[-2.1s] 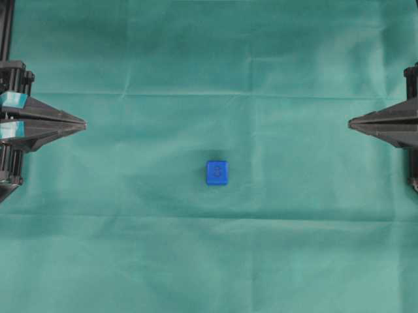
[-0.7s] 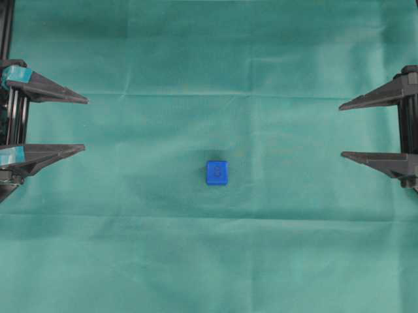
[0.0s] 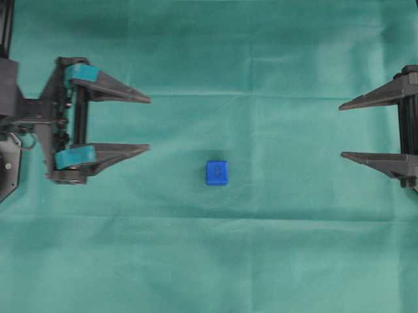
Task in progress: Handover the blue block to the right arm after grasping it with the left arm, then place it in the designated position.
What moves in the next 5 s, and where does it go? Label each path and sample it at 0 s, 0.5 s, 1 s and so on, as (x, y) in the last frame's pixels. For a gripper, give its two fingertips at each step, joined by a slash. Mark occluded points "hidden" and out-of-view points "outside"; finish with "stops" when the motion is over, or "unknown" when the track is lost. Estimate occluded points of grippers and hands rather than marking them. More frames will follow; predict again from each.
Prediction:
left gripper: (151, 100)/(150, 147) (213, 107)/(213, 153) (238, 115)/(238, 159) (234, 120)/(234, 165) (228, 122)/(228, 173) (227, 123)/(227, 174) (227, 123)/(227, 175) (225, 131)/(226, 180) (223, 146)/(223, 190) (219, 152)/(220, 193) (217, 154)/(218, 194)
right gripper: (339, 108)/(341, 154) (337, 109)/(339, 155) (336, 109)/(338, 155) (335, 110)/(337, 156) (334, 111)/(336, 156) (333, 111)/(336, 156) stops

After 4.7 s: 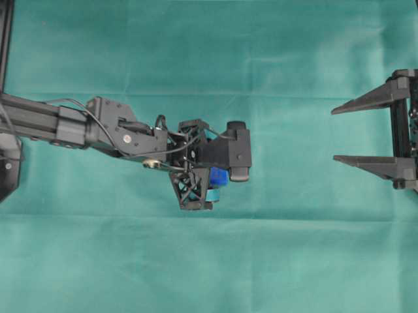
blue block: (217, 173) (217, 173) (217, 173) (217, 172) (219, 170) (223, 166) (222, 160) (220, 152) (217, 145) (214, 142) (214, 142)
left gripper: (217, 153)/(217, 194) (217, 154)/(218, 194) (217, 162)/(217, 185) (217, 160)/(217, 185) (220, 156)/(221, 184) (225, 150)/(227, 182) (227, 143)/(229, 178) (228, 136)/(230, 172) (227, 129)/(228, 167) (225, 127)/(225, 166) (225, 127)/(225, 166)

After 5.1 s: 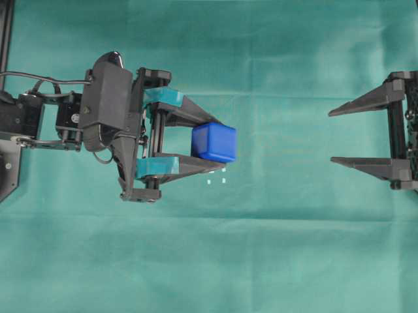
right gripper: (328, 115)/(330, 159) (328, 115)/(330, 159) (328, 114)/(330, 159) (332, 114)/(330, 156) (338, 123)/(330, 151) (338, 130)/(328, 152) (328, 132)/(321, 154) (319, 134)/(314, 156) (290, 137)/(289, 158) (239, 142)/(246, 162) (193, 147)/(207, 165)

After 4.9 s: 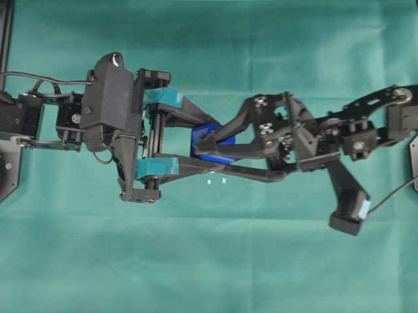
blue block: (214, 142) (214, 142) (214, 140) (214, 140) (214, 138) (214, 138) (222, 136) (224, 136) (225, 142) (229, 143) (232, 140)
left gripper: (225, 127)/(225, 166) (225, 127)/(225, 166) (224, 124)/(225, 163) (223, 124)/(225, 163) (221, 121)/(222, 170) (216, 119)/(215, 171) (194, 122)/(190, 170) (180, 120)/(177, 169) stops
right gripper: (194, 147)/(208, 166) (187, 148)/(202, 164) (187, 145)/(202, 161) (186, 144)/(202, 159) (187, 141)/(201, 158) (187, 141)/(202, 158) (197, 138)/(210, 157) (198, 138)/(211, 157) (198, 135)/(211, 164) (204, 126)/(211, 167) (206, 122)/(212, 165)

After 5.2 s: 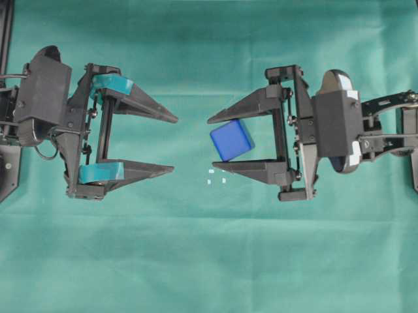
blue block: (233, 140) (233, 140) (237, 137) (247, 132) (256, 132) (255, 134) (244, 146) (231, 159) (218, 169) (213, 171) (212, 172)
right gripper: (207, 121)/(212, 164) (207, 121)/(212, 164) (213, 118)/(216, 159) (225, 113)/(224, 152) (236, 113)/(232, 150) (236, 116)/(232, 151) (227, 130)/(224, 163) (217, 145)/(215, 176) (208, 155)/(205, 184) (204, 157)/(202, 185) (204, 153)/(201, 186)

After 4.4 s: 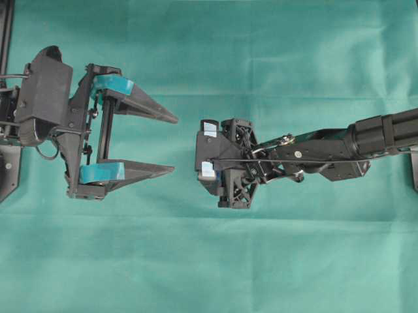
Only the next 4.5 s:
right gripper: (204, 158)/(202, 185) (204, 154)/(201, 185) (204, 149)/(200, 186) (204, 144)/(201, 185) (208, 135)/(204, 175) (213, 126)/(209, 167) (226, 120)/(223, 162) (239, 114)/(236, 158) (256, 108)/(255, 155) (266, 104)/(266, 153)

